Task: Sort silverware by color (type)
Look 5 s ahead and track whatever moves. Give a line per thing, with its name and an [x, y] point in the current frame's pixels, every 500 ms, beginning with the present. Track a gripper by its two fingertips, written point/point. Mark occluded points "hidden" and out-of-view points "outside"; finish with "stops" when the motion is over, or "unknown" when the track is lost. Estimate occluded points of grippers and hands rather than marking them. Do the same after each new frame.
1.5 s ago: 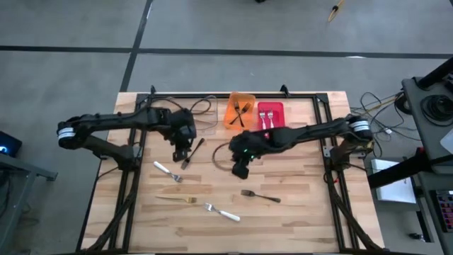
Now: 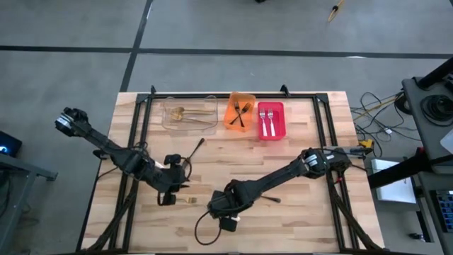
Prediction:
robot's left gripper: [189, 182]/[189, 186] [192, 192]/[191, 196] stops
robot's right gripper: [229, 210]/[230, 207] [224, 215]/[225, 211] [222, 218]/[223, 207] [222, 215]/[222, 209] [220, 214]/[220, 213] [221, 205]/[221, 205] [216, 212]/[216, 212] [215, 209]/[215, 209] [219, 212]/[218, 204] [224, 209]/[224, 205] [222, 209]/[222, 208]

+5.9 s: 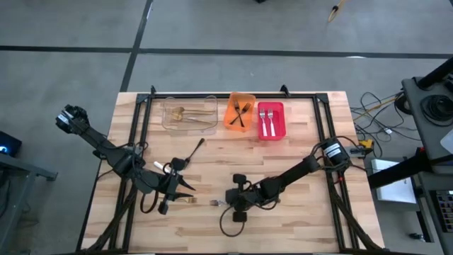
robot's left gripper: [195, 191]/[193, 196] [202, 197]/[201, 201] [213, 202]/[212, 206] [213, 203]/[212, 207] [212, 202]/[211, 206] stops
robot's right gripper: [226, 199]/[226, 199] [232, 194]/[232, 193] [238, 204]/[238, 203] [234, 205]/[235, 203] [232, 204]/[232, 196] [226, 201]/[226, 193] [220, 198]/[220, 189] [231, 195]/[230, 187] [231, 197]/[231, 189] [232, 198]/[231, 190] [229, 197]/[228, 191]

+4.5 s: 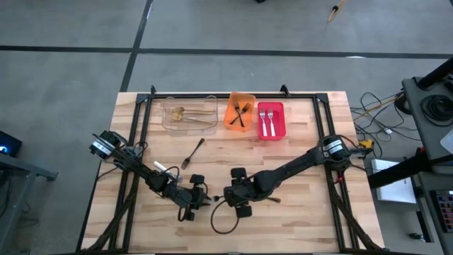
white-handled fork: [226, 196] [226, 196] [225, 196] [227, 193] [234, 181] [246, 147] [263, 118] [269, 114] [268, 121] [268, 122] hidden
robot's left gripper: [211, 200]/[210, 204] [211, 200]/[210, 203] [211, 199]/[210, 203] [211, 199]/[210, 204] [209, 183]/[208, 192] [200, 163]/[200, 173] [201, 138]/[202, 147] [199, 111]/[201, 120] stops
robot's right gripper: [232, 198]/[231, 190] [229, 197]/[228, 191] [230, 196]/[230, 193] [232, 194]/[232, 192] [237, 187]/[237, 184] [246, 145]/[247, 143] [274, 110]/[276, 109] [273, 118]/[276, 119] [266, 122]/[268, 122] stops

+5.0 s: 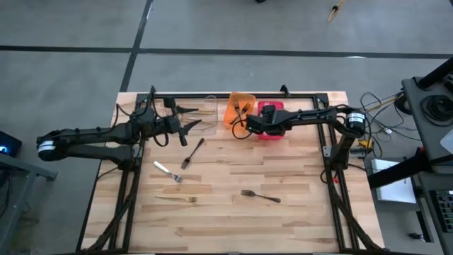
robot's left gripper: [199, 109]/[201, 119] [199, 109]/[201, 119] [199, 109]/[201, 119] [199, 110]/[201, 119] [200, 122]/[203, 129] [198, 140]/[201, 146] [187, 165]/[190, 170] [180, 184]/[181, 190] [187, 179]/[188, 185] [192, 163]/[194, 169] [189, 158]/[192, 164]
robot's right gripper: [266, 122]/[269, 122] [266, 123]/[268, 123] [265, 123]/[269, 123] [261, 122]/[264, 121] [260, 116]/[260, 116] [248, 124]/[248, 124] [248, 125]/[249, 124] [247, 122]/[247, 121] stops

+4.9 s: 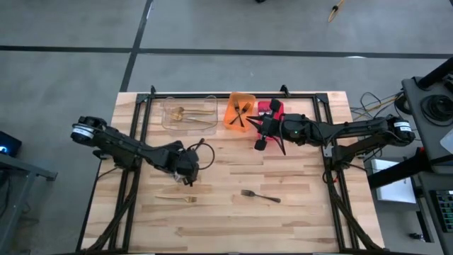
black fork: [193, 154] [193, 158] [193, 163] [197, 165] [220, 157] [202, 147] [202, 147] [205, 147] [206, 148] [208, 145] [217, 137]
robot's left gripper: [190, 158]/[193, 164] [187, 158]/[190, 164] [187, 160]/[188, 162] [190, 168]/[190, 168] [209, 161]/[209, 161] [194, 151]/[194, 151] [194, 152]/[194, 152] [197, 151]/[197, 151] [200, 150]/[200, 150] [202, 147]/[204, 150] [203, 126]/[205, 133]
robot's right gripper: [246, 118]/[246, 118] [246, 118]/[246, 118] [246, 119]/[246, 119] [243, 133]/[243, 132] [236, 146]/[236, 145] [222, 149]/[222, 148] [212, 148]/[212, 142] [213, 144]/[212, 138] [213, 143]/[213, 142] [217, 140]/[217, 140] [223, 134]/[223, 134]

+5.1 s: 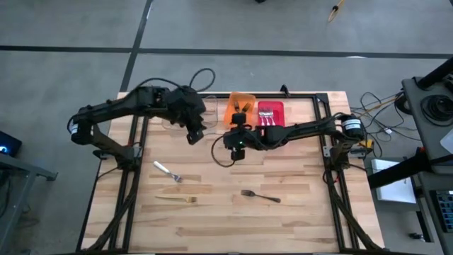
black fork: [219, 135] [230, 127] [240, 123] [247, 126] [244, 128] [242, 129] [242, 129] [244, 127] [242, 117] [238, 104] [237, 106]
robot's left gripper: [203, 121]/[205, 128] [210, 116]/[212, 123] [211, 107]/[212, 116] [222, 121]/[222, 130] [234, 123]/[234, 130] [243, 123]/[243, 130] [246, 126]/[245, 131] [245, 126]/[245, 126] [245, 118]/[245, 118] [239, 97]/[239, 97] [242, 94]/[242, 94]
robot's right gripper: [226, 133]/[226, 133] [233, 126]/[233, 126] [245, 124]/[245, 123] [250, 128]/[250, 128] [246, 129]/[246, 128] [246, 131]/[246, 131] [245, 129]/[245, 129] [245, 127]/[245, 127] [244, 122]/[246, 117] [253, 114]/[257, 107] [255, 112]/[260, 105]

